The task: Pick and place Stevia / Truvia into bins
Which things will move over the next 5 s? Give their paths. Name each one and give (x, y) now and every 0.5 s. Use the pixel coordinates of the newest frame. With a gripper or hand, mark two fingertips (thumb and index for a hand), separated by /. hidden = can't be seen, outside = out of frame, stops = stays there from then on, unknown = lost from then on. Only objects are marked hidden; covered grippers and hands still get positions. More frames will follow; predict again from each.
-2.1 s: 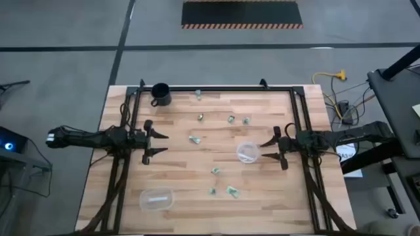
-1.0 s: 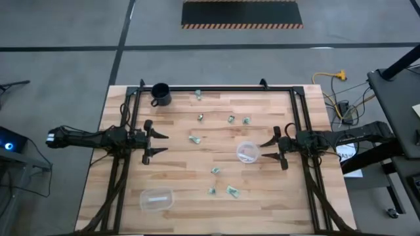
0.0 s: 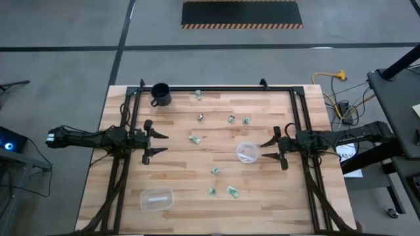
hand on the right: outside outside outside outside outside outside outside (20, 101)/(27, 99) (50, 41)/(57, 41) (63, 3)/(70, 2) outside

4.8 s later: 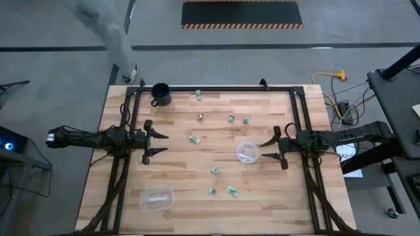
robot's right gripper: (261, 154)/(260, 147) (261, 154)/(260, 147) (260, 141)/(260, 134) (262, 139)/(262, 131) (267, 147)/(264, 139) (274, 159)/(269, 150) (260, 175)/(254, 167) (243, 184)/(237, 177) (236, 189)/(230, 183) (238, 191)/(231, 186) (236, 195)/(229, 191)

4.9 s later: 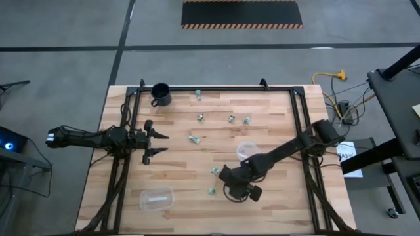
green sweetener packet: hidden hidden hidden hidden hidden hidden (240, 159) (251, 155) (257, 157) (259, 158) (252, 149)
robot's right gripper: (236, 195)/(230, 190) (236, 196)/(229, 192) (235, 195)/(231, 192) (234, 195)/(234, 195) (222, 187)/(222, 187) (230, 170)/(230, 170) (234, 162)/(234, 162) (251, 157)/(251, 157) (256, 156)/(256, 156) (261, 158)/(261, 158) (252, 150)/(252, 150)

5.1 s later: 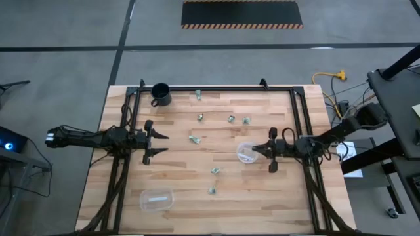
green sweetener packet: (250, 147) (248, 145) (248, 145) (244, 153) (245, 154) (245, 154) (245, 154) hidden hidden hidden hidden
hand on the right: outside outside outside outside outside outside (64, 41)/(68, 42) (61, 76)/(67, 77) (49, 151)/(56, 149) outside outside
robot's right gripper: (252, 148)/(252, 148) (250, 145)/(250, 145) (250, 145)/(250, 144) (250, 147)/(250, 142) (250, 151)/(250, 138) (244, 155)/(245, 141) (243, 161)/(240, 146) (234, 167)/(227, 154) (225, 170)/(217, 158) (222, 177)/(213, 167) (219, 182)/(210, 172)

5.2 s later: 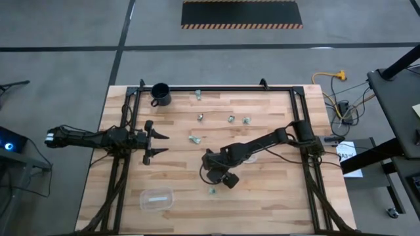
crumpled green sweetener packet: hidden hidden hidden hidden hidden hidden hidden (248, 157) (251, 152) (248, 149) (247, 149)
robot's right gripper: (219, 181)/(209, 171) (218, 177)/(210, 168) (217, 174)/(214, 170) (217, 170)/(217, 170) (222, 151)/(222, 151) (231, 155)/(231, 155) (247, 152)/(247, 152) (251, 161)/(251, 161) (252, 152)/(252, 152) (248, 147)/(248, 147) (248, 147)/(248, 147)

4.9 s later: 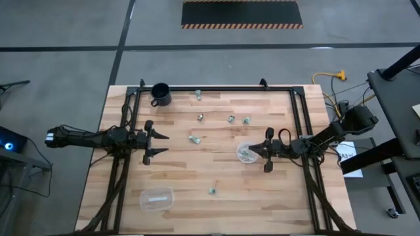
crumpled green sweetener packet: (247, 147) (247, 155) stops
robot's right gripper: (248, 147)/(248, 147) (248, 149)/(248, 145) (248, 152)/(249, 142) (240, 161)/(240, 150) (227, 183)/(224, 173) (219, 193)/(215, 183) (214, 199)/(211, 189) (214, 195)/(213, 185) (212, 193)/(211, 186) (213, 191)/(213, 191) (214, 186)/(214, 186)

